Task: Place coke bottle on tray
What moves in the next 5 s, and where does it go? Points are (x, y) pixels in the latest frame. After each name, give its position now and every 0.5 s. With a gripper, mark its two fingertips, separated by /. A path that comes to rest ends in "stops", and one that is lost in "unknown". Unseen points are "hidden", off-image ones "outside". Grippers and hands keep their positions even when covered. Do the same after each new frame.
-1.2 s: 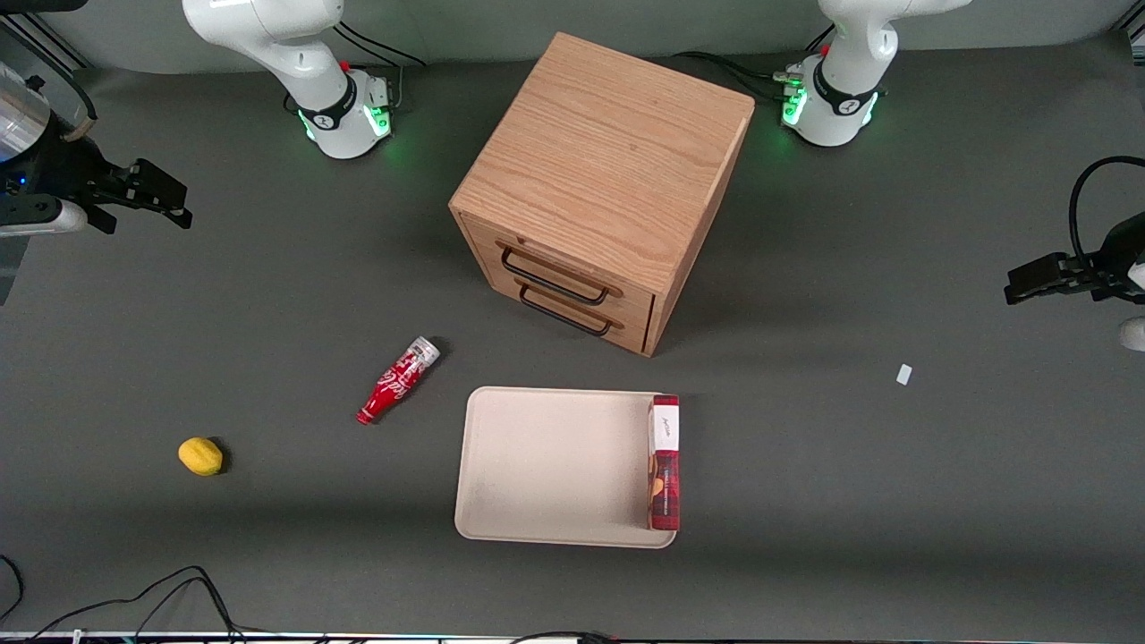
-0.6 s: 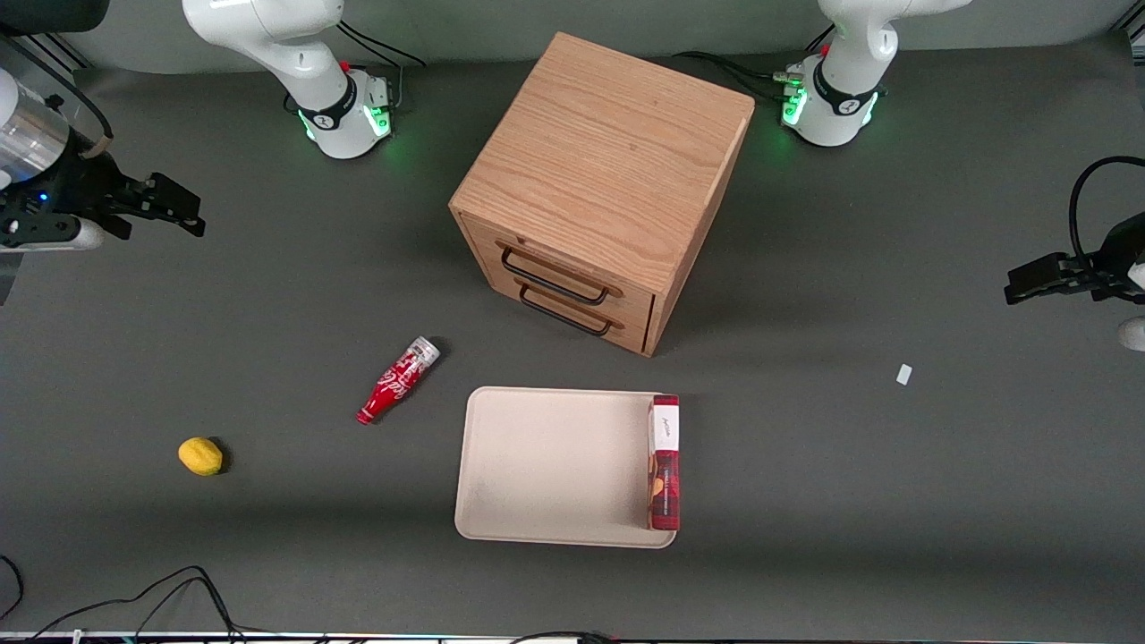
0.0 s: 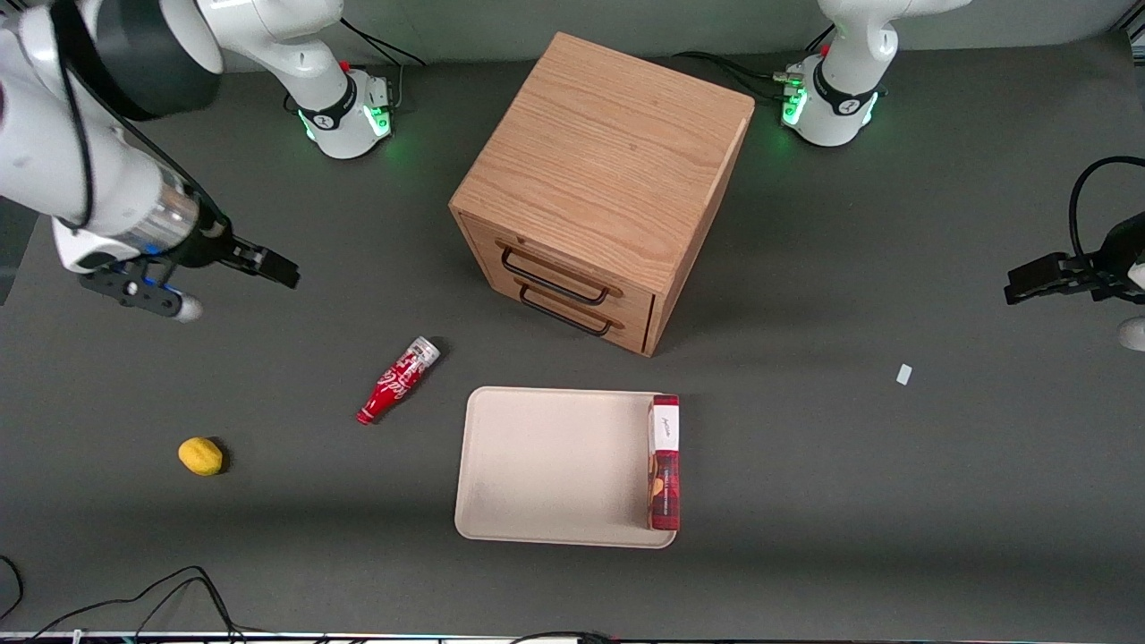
red coke bottle: (399, 379) (399, 379) (399, 379) (399, 380) (401, 381) (403, 383) (398, 383) (369, 380) (326, 373) (386, 420) (433, 452)
gripper: (237, 262)/(293, 280) (303, 309)/(345, 340) (359, 347)/(391, 380) (381, 357)/(411, 389) (387, 365)/(415, 396) (395, 375)/(413, 394) (395, 377)/(412, 396) (359, 373)/(382, 390) (305, 363)/(337, 376) (366, 406)/(402, 410) (440, 465)/(473, 464)

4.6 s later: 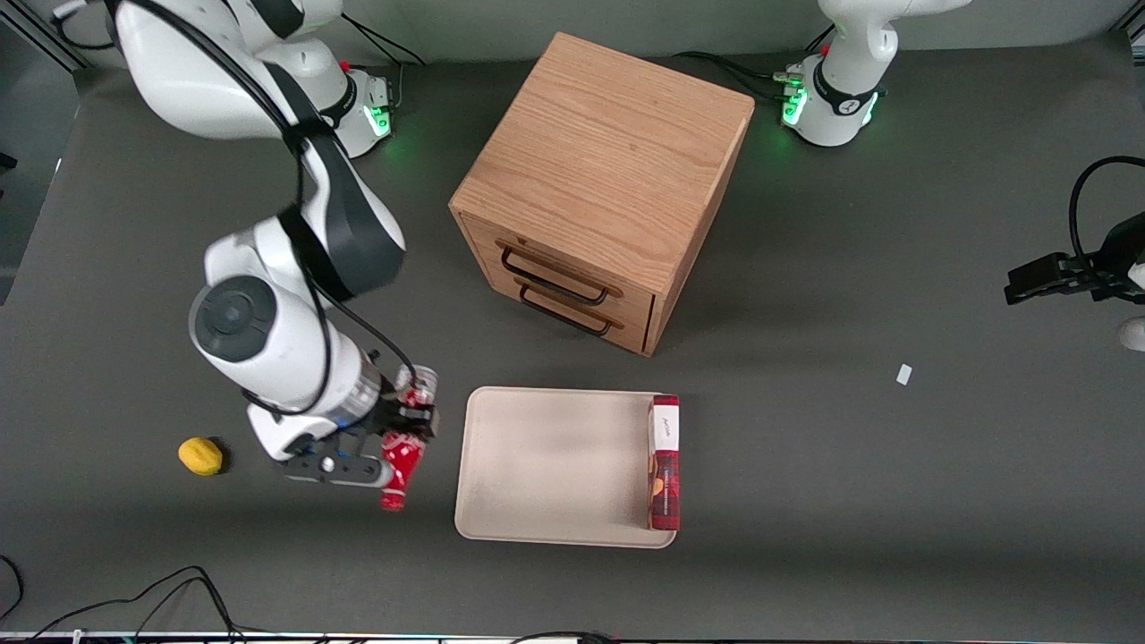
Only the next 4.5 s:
red coke bottle: (408, 437) (441, 457) (474, 477) (482, 481) stops
gripper: (390, 430)/(425, 433) (448, 468)/(479, 466) (466, 480)/(495, 478) (471, 482)/(503, 480) (469, 484)/(511, 481) (462, 493)/(510, 489) (407, 478)/(464, 475) (297, 408)/(357, 407) (210, 305)/(268, 310) (162, 258)/(223, 261)

